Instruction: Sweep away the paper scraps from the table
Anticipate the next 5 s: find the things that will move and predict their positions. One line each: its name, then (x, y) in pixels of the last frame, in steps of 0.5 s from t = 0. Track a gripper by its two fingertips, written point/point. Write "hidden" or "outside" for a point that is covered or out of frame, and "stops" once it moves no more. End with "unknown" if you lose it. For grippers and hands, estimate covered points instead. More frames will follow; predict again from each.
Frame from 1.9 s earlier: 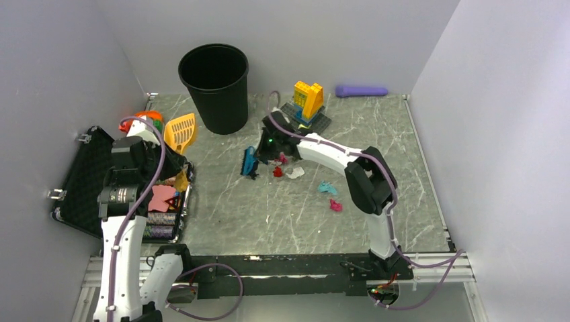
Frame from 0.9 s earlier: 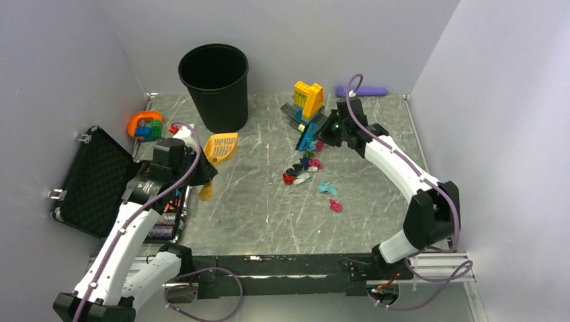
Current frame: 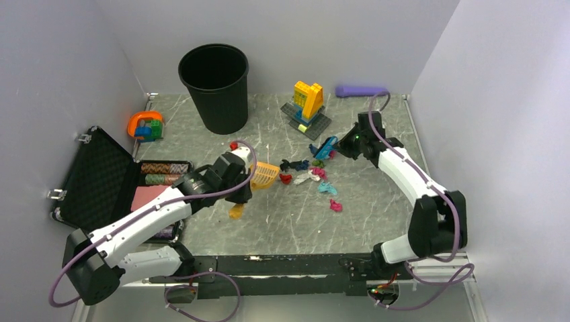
yellow slotted scoop: (258, 181) (260, 192) (260, 195) (266, 192) (273, 187) (280, 184) (280, 187) (275, 173) (269, 159) (255, 125) (234, 87)
blue hand brush: (326, 148) (350, 135) (347, 146) (327, 152) (310, 158) (299, 160) (301, 161) (318, 152) (337, 143) (348, 138) (346, 140)
white paper scrap: (302, 178) (302, 178) (302, 178) (302, 179) (304, 185) (305, 187) stops
red paper scrap: (286, 179) (288, 179) (288, 179) (290, 179) (291, 174) (291, 174) (288, 184) (281, 170) (274, 155) (260, 119) (237, 80)
green paper scrap: (318, 164) (318, 164) (318, 164) (314, 167) (309, 172) (307, 180) (312, 185) stops
pink paper scrap: (331, 153) (332, 152) (332, 152) (323, 158) (309, 163) (296, 170) (295, 172) (300, 170) (306, 167) stops
dark blue paper scrap: (300, 165) (300, 165) (300, 165) (299, 166) (299, 170) (295, 176) (294, 179) (289, 165) (283, 150) (267, 114) (241, 76)
black paper scrap: (286, 165) (286, 165) (286, 165) (286, 165) (289, 167) hidden (288, 177) hidden hidden hidden (223, 76)
dark blue paper scrap: (314, 149) (315, 149) (315, 149) (309, 151) (300, 155) hidden hidden hidden hidden (263, 101) (231, 70)
light blue paper scrap: (322, 155) (324, 155) (324, 155) (315, 159) (304, 165) (300, 170) (301, 173) (296, 159) (290, 144) (274, 106) (246, 67)
robot's left gripper: (247, 194)/(250, 195) (247, 202)/(250, 203) (247, 203)/(250, 205) (253, 199)/(256, 201) (261, 192)/(263, 194) (270, 189)/(273, 191) (271, 192)/(273, 194) (271, 186)/(274, 189) (266, 181)/(269, 183) (246, 138)/(250, 139) (226, 89)/(230, 89)
robot's right gripper: (335, 146)/(336, 147) (354, 134)/(356, 135) (344, 141)/(346, 140) (324, 150)/(325, 149) (310, 157)/(311, 156) (298, 163)/(299, 162) (305, 157)/(306, 156) (323, 146)/(324, 145) (353, 133)/(354, 133) (354, 139)/(356, 139) (352, 143)/(353, 142)

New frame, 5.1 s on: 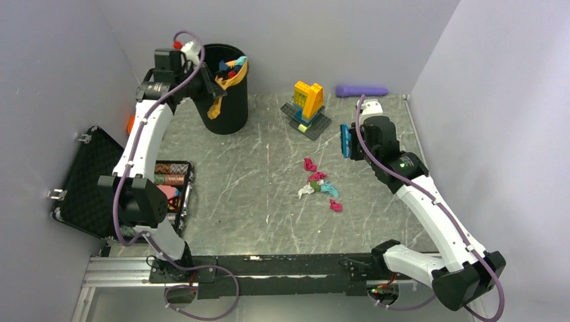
yellow slotted scoop: (229, 81) (217, 77) (210, 63) (216, 68) (241, 89) (222, 138) (210, 150) (208, 152) (210, 153) (211, 153) (215, 156)
blue hand brush: (346, 141) (343, 141) (341, 141) (338, 143) (322, 150) (323, 156) (321, 169) (305, 185) (321, 182) (320, 162) (316, 160)
dark blue paper scrap: (224, 67) (212, 68) hidden hidden hidden hidden hidden hidden hidden hidden hidden
robot's left gripper: (222, 94)/(225, 93) (213, 91)/(213, 89) (208, 80)/(206, 78) (212, 83)/(212, 81) (234, 107)/(236, 107) (207, 158)/(211, 158) (202, 166)/(205, 165) (203, 169)/(206, 169) (204, 169)/(207, 169) (204, 169)/(208, 169) (209, 171)/(212, 171)
robot's right gripper: (351, 143)/(353, 143) (348, 143)/(350, 142) (346, 143)/(348, 143) (345, 143)/(346, 143) (330, 151)/(332, 151) (336, 163)/(337, 163) (336, 173)/(337, 174) (314, 183)/(315, 183) (329, 180)/(330, 181) (326, 160)/(327, 161) (324, 160)/(325, 162)

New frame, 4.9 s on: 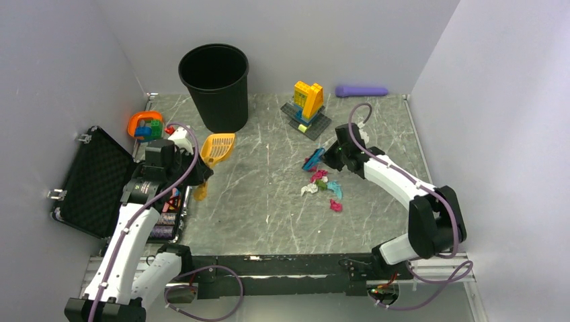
yellow slotted scoop: (215, 156) (218, 158) (248, 173) (255, 172) (260, 177) (269, 186) (277, 198) stops
blue hand brush: (313, 159) (332, 163) (354, 184) (355, 210) (337, 193) (343, 181) (349, 173) (338, 167) (322, 167) (302, 171) (299, 172)
pink paper scrap: (336, 205) (336, 205) (336, 205) (334, 204) (322, 199) stops
light blue paper scrap: (335, 189) (342, 195) (342, 195) (340, 193) (330, 181) (332, 178) (335, 178) (333, 178) (326, 181) (309, 186) (306, 198)
white paper scrap: (309, 189) (309, 189) (309, 189) (309, 188) (306, 186) (304, 185) (303, 184) (302, 184) (300, 186) (291, 196) (297, 217)
green paper scrap: (322, 185) (330, 193) (330, 192) (328, 192) (318, 190) (314, 188) (313, 188) (313, 188) (311, 188) (302, 195) (292, 210)
pink paper scrap: (319, 175) (329, 181) (325, 181) (324, 181) (318, 176) (314, 175) (314, 175) (314, 175) (311, 177) (291, 185) (290, 189)
pink paper scrap: (311, 165) (325, 176) (324, 173) (324, 172) (320, 168) (318, 166) (317, 165) (317, 165) (310, 168) (294, 179) (295, 185)
robot's left gripper: (208, 171)/(212, 171) (211, 173)/(215, 172) (237, 186)/(240, 187) (242, 184)/(245, 185) (246, 188)/(249, 189) (256, 193)/(259, 194) (262, 207)/(265, 209) (261, 211)/(264, 213) (265, 204)/(268, 206) (269, 200)/(271, 202) (270, 201)/(272, 203)
robot's right gripper: (321, 157)/(322, 158) (339, 162)/(340, 163) (364, 181)/(365, 182) (359, 205)/(361, 206) (341, 187)/(342, 188) (342, 173)/(343, 173) (352, 165)/(354, 165) (338, 160)/(340, 159) (320, 163)/(321, 162) (296, 169)/(297, 168) (295, 171)/(296, 170)

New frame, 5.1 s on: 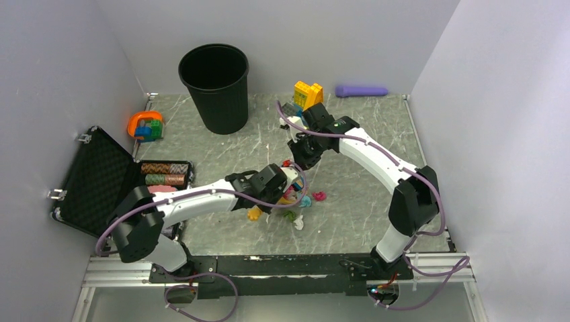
yellow slotted scoop: (281, 198) (281, 194) (276, 183) (256, 135) (232, 74) (226, 72) (221, 71) (218, 66) (215, 91) (203, 144) (202, 145)
blue hand brush: (298, 173) (303, 162) (332, 148) (345, 149) (347, 152) (346, 153) (340, 152) (330, 151) (294, 144) (267, 130) (270, 141)
light blue paper scrap: (305, 201) (308, 190) (301, 177) (280, 147) (263, 140) (264, 135) (264, 134) (264, 134) (264, 134) (264, 135) (265, 141)
pink paper scrap: (289, 190) (289, 189) (278, 179) (252, 129) (226, 65) (220, 63) hidden hidden hidden hidden hidden
pink paper scrap: (295, 187) (291, 186) (280, 176) (258, 129) (232, 66) (225, 61) hidden hidden hidden hidden hidden
robot's left gripper: (270, 202)/(272, 204) (270, 200)/(272, 202) (264, 193)/(266, 195) (244, 153)/(248, 154) (224, 93)/(227, 93) (218, 84)/(220, 83) (214, 82)/(213, 80) (213, 78)/(212, 75) (208, 111)/(210, 110) (198, 162)/(201, 162) (197, 162)/(200, 162)
robot's right gripper: (296, 170)/(297, 169) (307, 159)/(309, 158) (335, 148)/(337, 147) (350, 153)/(351, 153) (353, 154)/(354, 154) (352, 154)/(354, 154) (349, 155)/(350, 155) (343, 154)/(344, 154) (302, 145)/(304, 145) (275, 127)/(276, 128) (281, 142)/(281, 143)

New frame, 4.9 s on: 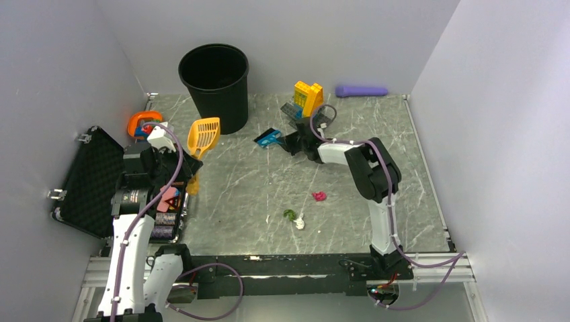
yellow slotted scoop: (202, 145) (204, 146) (206, 147) (209, 149) (211, 149) (223, 157) (251, 177) (267, 198) (266, 208) (273, 210) (281, 207)
blue hand brush: (269, 138) (274, 166) (280, 194) (283, 223) (294, 222) hidden (340, 186) (333, 187) (318, 177) (331, 160) (317, 158)
pink paper scrap: (320, 196) (320, 196) (320, 196) hidden hidden (320, 196) (320, 196) (316, 194) (306, 191) stops
light blue paper scrap: (265, 141) hidden hidden hidden (309, 170) hidden (308, 173) stops
white paper scrap: (299, 222) (299, 222) (299, 222) (299, 222) hidden (313, 199) (313, 199) (310, 199) (305, 199) stops
green paper scrap: (289, 214) (289, 214) (289, 214) (289, 214) hidden hidden (308, 189) (306, 189) (299, 188) stops
robot's left gripper: (197, 162)/(200, 162) (198, 163)/(201, 163) (201, 164)/(204, 164) (203, 165)/(206, 165) (204, 166)/(207, 165) (215, 171)/(218, 171) (240, 190)/(242, 191) (252, 207)/(255, 209) (252, 212)/(255, 214) (258, 216)/(261, 218) (266, 212)/(268, 214)
robot's right gripper: (279, 141)/(279, 142) (325, 166)/(326, 168) (310, 170)/(312, 170) (290, 218)/(291, 217) (304, 195)/(305, 194) (319, 174)/(320, 173) (339, 177)/(341, 177) (328, 188)/(330, 187) (322, 170)/(324, 169) (330, 155)/(331, 155) (313, 154)/(314, 153)

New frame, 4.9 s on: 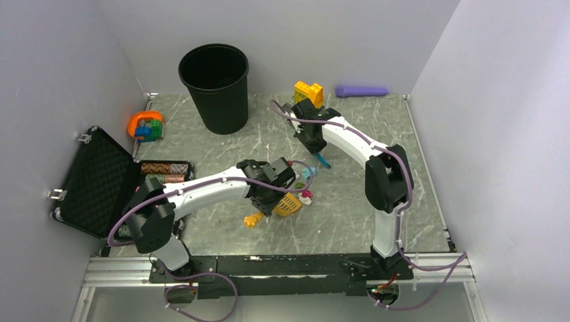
yellow slotted scoop: (281, 207) (284, 206) (288, 204) (289, 203) (289, 198) (288, 194) (274, 129) (242, 75) (220, 67) (210, 53) (212, 56)
blue hand brush: (319, 157) (309, 170) (307, 179) (304, 182) (302, 174) (332, 146) (342, 150) (346, 155) (341, 157) stops
pink paper scrap: (306, 193) (308, 194) (307, 194) (299, 197) (293, 196) (293, 191) (279, 123) (245, 66) (217, 62) hidden hidden
light blue paper scrap: (309, 173) (307, 179) (305, 184) hidden hidden hidden (263, 84) (233, 64) (210, 67) hidden hidden
white paper scrap: (305, 199) (307, 200) (309, 200) (306, 202) (299, 199) (299, 193) (287, 123) (253, 62) (216, 58) hidden hidden
green paper scrap: (299, 185) (300, 185) hidden hidden hidden hidden (264, 94) (237, 72) (214, 73) hidden hidden
robot's left gripper: (265, 212)/(268, 214) (269, 209)/(272, 212) (273, 208)/(275, 211) (274, 208)/(276, 210) (270, 211)/(273, 213) (270, 205)/(272, 207) (264, 151)/(268, 153) (237, 93)/(240, 92) (221, 85)/(221, 83) (213, 71)/(211, 68) (215, 76)/(214, 74)
robot's right gripper: (315, 153)/(316, 152) (307, 165)/(308, 164) (305, 176)/(306, 176) (302, 175)/(304, 174) (308, 167)/(309, 166) (337, 144)/(338, 144) (351, 153)/(352, 153) (352, 155)/(353, 155) (348, 157)/(349, 157) stops

